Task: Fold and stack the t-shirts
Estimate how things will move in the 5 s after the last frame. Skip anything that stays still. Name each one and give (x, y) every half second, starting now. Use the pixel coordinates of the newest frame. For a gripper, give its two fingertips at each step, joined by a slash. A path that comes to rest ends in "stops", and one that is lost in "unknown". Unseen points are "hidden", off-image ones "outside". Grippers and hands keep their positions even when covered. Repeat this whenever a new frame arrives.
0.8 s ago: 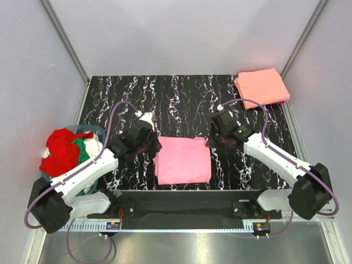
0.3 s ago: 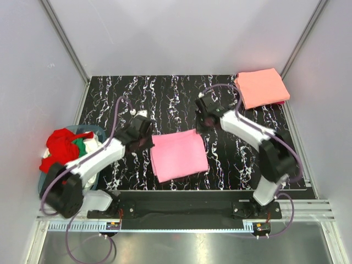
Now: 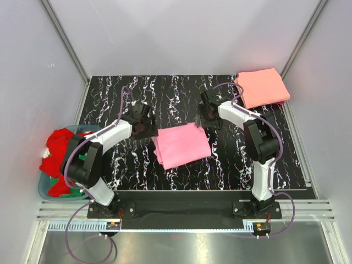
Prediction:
folded pink t-shirt: (181, 145) (182, 147) (183, 150) (181, 152) (180, 153) (180, 153) (180, 153) (178, 152) (182, 149) (204, 137) (229, 120)
robot's left gripper: (145, 137)/(157, 134) (149, 137)/(158, 135) (167, 149)/(174, 148) (155, 156)/(168, 155) (143, 142)/(158, 141) (145, 153)/(159, 151) (150, 148)/(162, 146) (151, 148)/(162, 145) (151, 148)/(163, 145) (135, 134)/(151, 131) (121, 141)/(138, 140)
robot's right gripper: (198, 127)/(213, 129) (200, 140)/(212, 144) (201, 153)/(203, 154) (200, 156)/(218, 161) (200, 146)/(215, 152) (194, 143)/(207, 150) (192, 142)/(202, 149) (192, 143)/(199, 148) (194, 145)/(194, 145) (220, 128)/(220, 128) (244, 112)/(244, 112)

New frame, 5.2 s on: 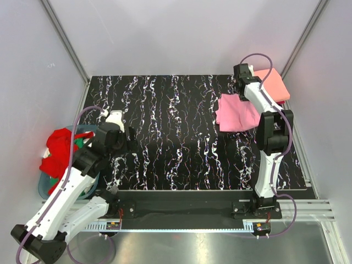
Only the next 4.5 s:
folded pink t-shirt: (238, 113) (250, 99) (257, 90) (262, 84) stops
robot's right gripper: (252, 100)/(252, 100) (261, 76)/(261, 76) (266, 66)/(266, 66) (277, 63)/(277, 63) (270, 74)/(270, 74) (276, 70)/(292, 69) (288, 42)/(304, 46) (252, 74)/(253, 74) (240, 74)/(244, 77) (221, 56)/(233, 65)

